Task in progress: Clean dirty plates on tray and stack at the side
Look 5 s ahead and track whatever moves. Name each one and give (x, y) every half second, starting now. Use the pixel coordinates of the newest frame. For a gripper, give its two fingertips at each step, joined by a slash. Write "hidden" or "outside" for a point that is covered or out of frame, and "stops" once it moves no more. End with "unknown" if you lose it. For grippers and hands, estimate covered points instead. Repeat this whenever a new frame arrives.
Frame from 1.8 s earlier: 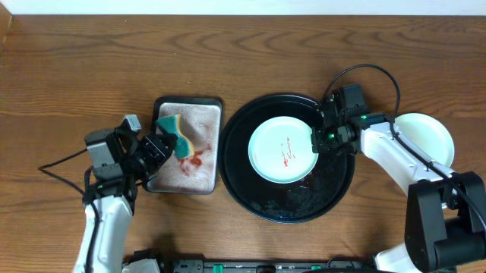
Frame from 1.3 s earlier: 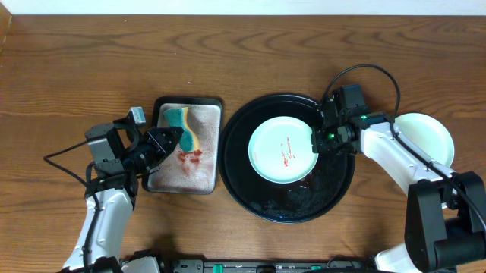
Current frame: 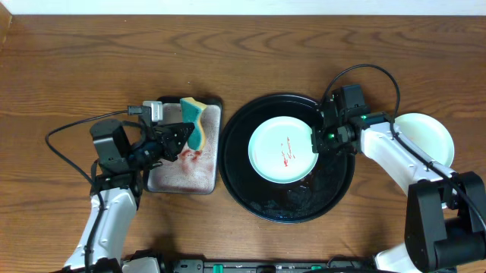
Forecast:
green and yellow sponge: (194, 124) (210, 136) (242, 138) (277, 153) (286, 150) (276, 150) (289, 159) (290, 159) (286, 157) (269, 154) (218, 133)
pale green plate: (283, 149) (283, 152) (284, 159) stops
robot's left gripper: (191, 124)/(193, 124) (203, 145)/(205, 145) (246, 140)/(248, 140) (278, 155)/(279, 155) (294, 154)/(296, 154) (273, 152)/(274, 153) (290, 157)/(292, 158) (268, 156)/(269, 156) (282, 149)/(284, 150) (265, 154)/(266, 154) (215, 127)/(217, 127)
robot's right gripper: (315, 142)/(315, 142) (315, 146)/(315, 146) (314, 156)/(314, 156) stops

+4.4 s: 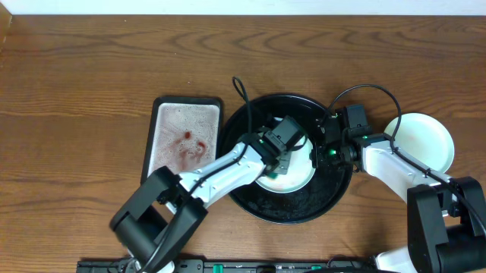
green and yellow sponge: (279, 158) (228, 137) (197, 133) (193, 138) (194, 141) (193, 144) (191, 147) (191, 145) (191, 142) stops
pale green plate: (282, 159) (281, 159) (289, 151) (303, 140) (307, 135) (305, 133) (303, 131) (302, 130) (304, 130) (311, 127) (313, 124)
robot's left gripper: (271, 158)/(273, 158) (224, 129)/(226, 129) (193, 131)/(194, 130) (185, 143)/(201, 141) (184, 158)/(201, 155) (183, 157)/(196, 155) (170, 139)/(195, 136) (186, 137)/(188, 137) (173, 132)/(199, 131) (171, 162)/(198, 159) (171, 163)/(198, 159)
robot's right gripper: (312, 158)/(312, 158) (311, 157)/(311, 157) (314, 154)/(314, 154) (342, 126)/(342, 126) (331, 122)/(331, 122) (331, 122)/(331, 122) (331, 119)/(331, 119) (331, 119)/(331, 119) (331, 119)/(331, 119) (335, 113)/(335, 113) (334, 111)/(334, 111)

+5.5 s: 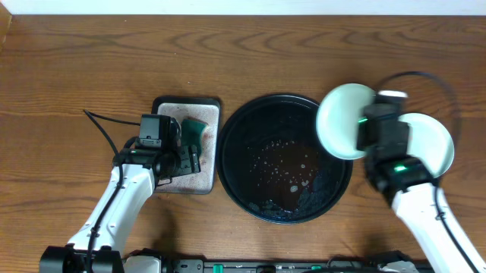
pale green plate: (350, 121) (403, 133) (418, 147) stops
robot's left gripper: (172, 163)/(199, 160) (172, 164)/(199, 160) (172, 163)/(199, 160) (167, 160)/(198, 155) (157, 178)/(191, 173) (143, 184)/(180, 184) stops
robot's right gripper: (383, 121)/(383, 121) (436, 154)/(436, 154) (434, 144)/(447, 171) (336, 137)/(364, 145) (325, 159)/(362, 155) (337, 169)/(377, 162) (338, 183)/(377, 176) (348, 159)/(391, 151) (345, 156)/(386, 149) (342, 160)/(382, 153) (342, 160)/(382, 153)

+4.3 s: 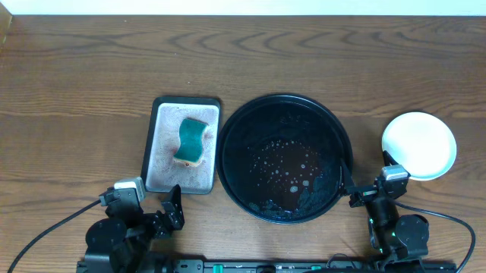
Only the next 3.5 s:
robot's left gripper: (143, 188)/(180, 187) (143, 188)/(180, 187) (142, 185)/(179, 184) (141, 146)/(178, 150) (141, 153)/(177, 155) stops

